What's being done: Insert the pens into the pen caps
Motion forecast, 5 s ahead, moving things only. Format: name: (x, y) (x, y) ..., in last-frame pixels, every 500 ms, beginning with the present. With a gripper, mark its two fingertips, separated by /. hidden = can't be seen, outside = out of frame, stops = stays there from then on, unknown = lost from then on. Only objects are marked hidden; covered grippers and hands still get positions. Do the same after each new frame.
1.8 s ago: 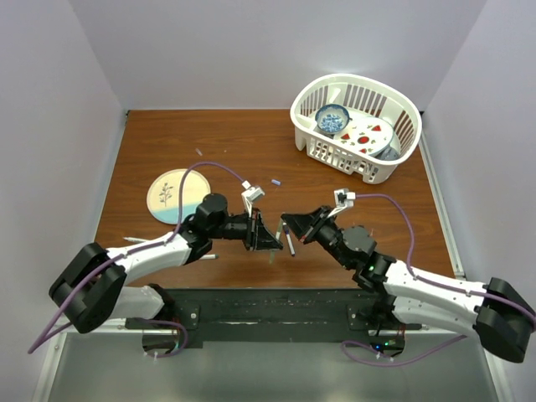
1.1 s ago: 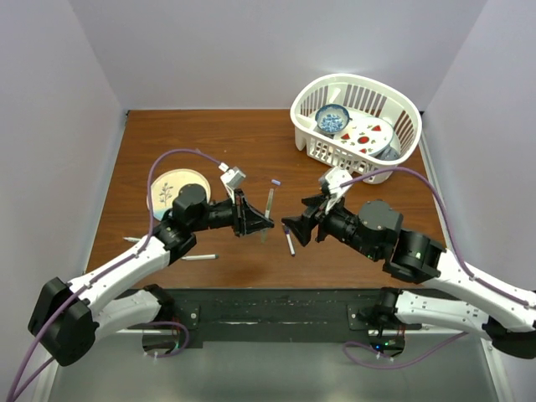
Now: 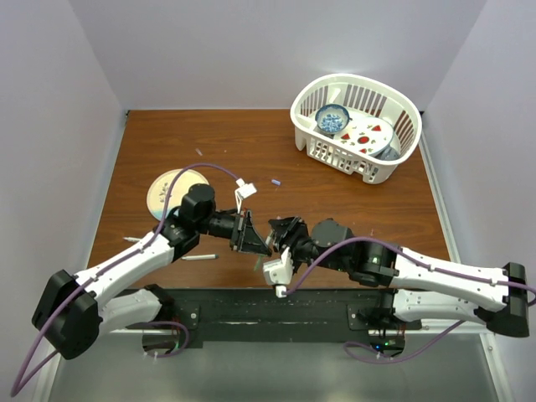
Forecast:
slim grey-green pen: (265, 249) (265, 250) (266, 252) (266, 254) (270, 254) (270, 223) (276, 229) (283, 227) (285, 224) (290, 222) (311, 216)
robot's left gripper: (271, 252)/(271, 252) (271, 252)/(271, 252) (269, 251)/(269, 251) (268, 206)/(277, 211) (234, 167)/(250, 167) (210, 166)/(227, 164) (192, 147)/(204, 140) (193, 148)/(203, 142) (195, 153)/(202, 149) (205, 152)/(205, 152) (245, 166)/(245, 166)
robot's right gripper: (272, 235)/(268, 223) (269, 240)/(265, 233) (265, 234)/(263, 231) (266, 244)/(266, 244) (258, 258)/(259, 257) (261, 232)/(262, 231) (269, 238)/(269, 237) (276, 234)/(276, 234) (277, 232)/(278, 231) (281, 230)/(282, 229) (301, 221)/(302, 220)

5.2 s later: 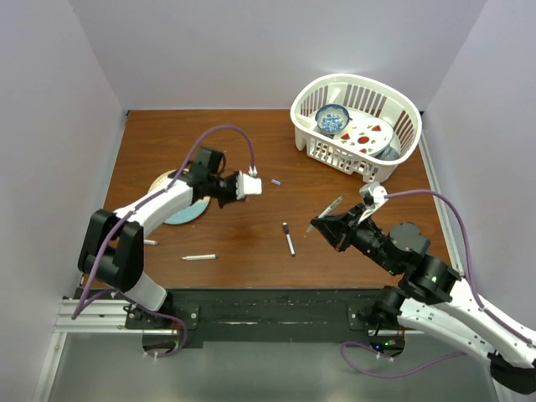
slim grey-green pen: (324, 214) (337, 212) (341, 212) (347, 212) (351, 213) (350, 213) (345, 216) (341, 217) (342, 217) (345, 218) (329, 225)
clear pen cap: hidden hidden hidden hidden hidden (245, 233) (245, 233) (245, 233) (245, 233) (245, 233) (250, 219)
robot's left gripper: (245, 199)/(245, 199) (250, 227)/(250, 227) (248, 232)/(248, 232) (248, 232)/(247, 234) (249, 228)/(247, 234) (232, 154)/(247, 183) (215, 170)/(237, 159) (233, 230)/(241, 215) (238, 238)/(245, 226) (242, 238)/(246, 231) (243, 237)/(244, 236)
robot's right gripper: (312, 219)/(313, 218) (324, 215)/(325, 215) (327, 214)/(328, 214) (333, 214)/(334, 214) (337, 214)/(338, 214) (338, 214)/(339, 214) (330, 220)/(331, 220) stops

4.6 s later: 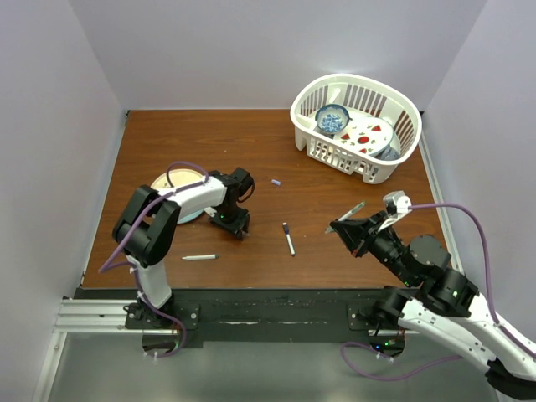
slim grey-green pen: (345, 218) (325, 227) (294, 245) (273, 252) (270, 251) (270, 252) (270, 252) (270, 252) (271, 253) (275, 252) (277, 249)
clear pen cap: (245, 233) (252, 215) (262, 197) (275, 210) (276, 218) (276, 215) (276, 214) (275, 217) (275, 221) stops
robot's left gripper: (242, 238)/(245, 233) (247, 230)/(248, 229) (260, 194)/(261, 193) (276, 210)/(276, 211) (277, 217)/(277, 218) (276, 218)/(276, 219) (277, 213)/(277, 214) (276, 215)/(276, 216) (277, 222)/(277, 223) (276, 224)/(276, 225) (279, 226)/(279, 226)
robot's right gripper: (332, 220)/(333, 220) (323, 226)/(323, 226) (285, 254)/(285, 254) (267, 262)/(267, 261) (264, 261)/(265, 260) (264, 261)/(265, 261) (264, 263)/(264, 262) (264, 262)/(264, 262) (265, 263)/(265, 262) (271, 261)/(271, 261) (273, 257)/(274, 257)

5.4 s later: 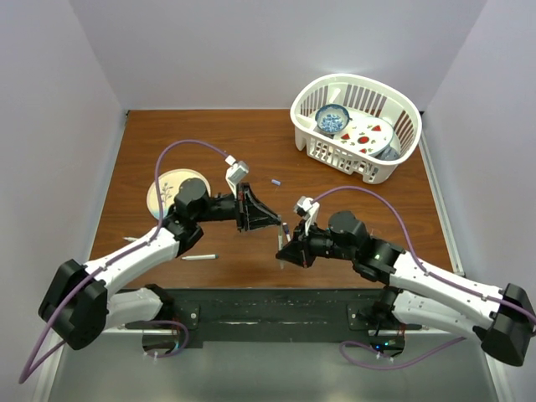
slim grey-green pen: (281, 245) (281, 243) (283, 240) (289, 236) (298, 235) (298, 233) (294, 233) stops
clear pen cap: (280, 220) (280, 218) (281, 216) (286, 214) (291, 214) (289, 214) (285, 216) (284, 216) (284, 216) (284, 216) hidden
white marker with teal end: (199, 257) (199, 257) (199, 257) (199, 257) (199, 257) (199, 257) (199, 257) (199, 257) (200, 257) (233, 244) (268, 239)
robot's left gripper: (280, 222)/(280, 223) (279, 218)/(279, 219) (283, 217)/(283, 218) (258, 185)/(270, 188) (200, 187)/(227, 181) (187, 226)/(209, 211) (195, 272)/(206, 251) (197, 272)/(203, 255) (202, 262)/(203, 260) (233, 247)/(235, 246) (271, 244)/(272, 244)
robot's right gripper: (277, 252)/(278, 252) (279, 245)/(279, 244) (279, 245)/(280, 244) (287, 250)/(288, 249) (302, 245)/(302, 244) (299, 242)/(301, 241) (295, 240)/(299, 239) (296, 235)/(301, 234) (297, 228)/(304, 226) (289, 227)/(299, 224) (273, 217)/(284, 216)

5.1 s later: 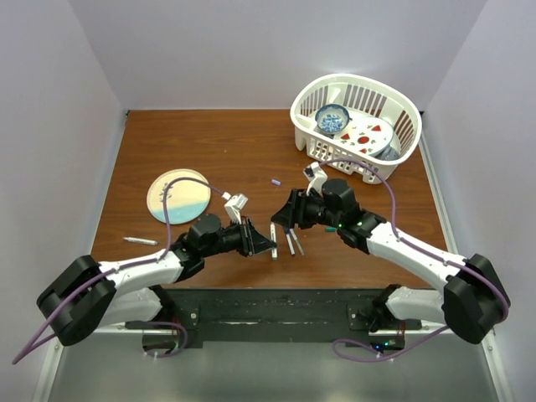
white marker with teal end: (273, 241) (275, 244) (274, 245) (272, 234) (253, 225) (239, 219) (235, 218) (234, 218) (233, 217) (245, 219) (261, 229)
teal pen cap: (330, 229) (330, 229) (330, 229) (330, 229) (330, 229) hidden hidden hidden hidden hidden (298, 196)
robot's left gripper: (274, 243)/(275, 244) (276, 246)/(277, 246) (280, 246)/(281, 247) (278, 236)/(278, 237) (255, 227)/(256, 228) (240, 221)/(241, 221) (239, 220)/(240, 221) (238, 220)/(239, 221) (237, 219)/(238, 220) (251, 221)/(252, 221) (267, 234)/(267, 234)
robot's right gripper: (272, 218)/(283, 216) (270, 223)/(270, 223) (269, 223)/(269, 223) (274, 212)/(282, 205) (317, 207)/(326, 197) (331, 233)/(336, 223) (333, 234)/(336, 225) (329, 230)/(332, 222) (329, 226)/(329, 225) (323, 219)/(323, 218) (302, 192)/(303, 192)

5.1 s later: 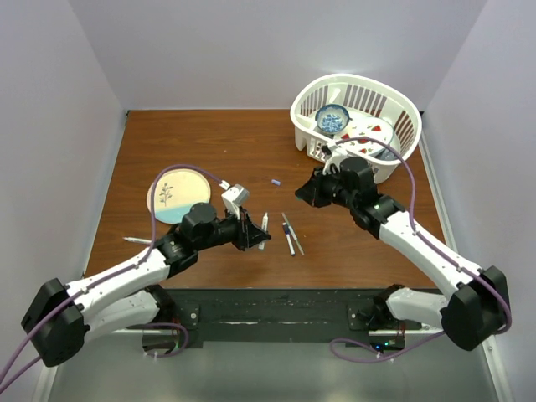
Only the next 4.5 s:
white marker with teal end: (263, 230) (276, 229) (276, 229) (274, 230) (273, 231) (271, 231) stops
teal pen cap: (298, 196) (283, 199) (278, 202) (281, 212) (279, 203) (276, 204) (275, 204) (275, 202) (274, 206) (275, 215)
robot's left gripper: (269, 234)/(269, 235) (282, 233)/(282, 234) (283, 232)/(283, 233) (280, 234)/(281, 234) (279, 235)/(279, 235) stops
robot's right gripper: (297, 192)/(298, 192) (282, 196)/(283, 196) (278, 198)/(278, 198) (280, 211)/(280, 211) (279, 198)/(280, 198) (275, 201)/(276, 201) (275, 201)/(276, 201) (275, 199)/(276, 198) (273, 203)/(274, 203) (273, 213)/(273, 213)

